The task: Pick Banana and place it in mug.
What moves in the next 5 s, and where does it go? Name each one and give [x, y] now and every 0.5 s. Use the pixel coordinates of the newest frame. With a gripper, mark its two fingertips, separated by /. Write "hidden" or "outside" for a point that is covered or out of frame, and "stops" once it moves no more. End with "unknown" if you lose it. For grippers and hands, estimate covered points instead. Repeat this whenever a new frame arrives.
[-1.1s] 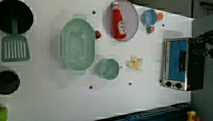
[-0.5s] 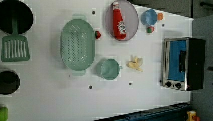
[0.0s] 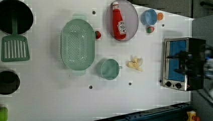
peeled yellow toy banana: [135, 64] [135, 64] [135, 64] [135, 64] [136, 63] [149, 62] [140, 71] [131, 80] [124, 79] [117, 75] [110, 71]
black robot gripper: [166, 57]/[174, 71] [150, 58]/[157, 69] [136, 59]/[143, 68] [134, 61]/[138, 68] [137, 60]/[140, 65] [150, 59]/[153, 65] [141, 68]/[145, 74] [133, 76]/[137, 83] [126, 74]/[131, 84] [120, 70]/[126, 82] [114, 66]/[121, 80]

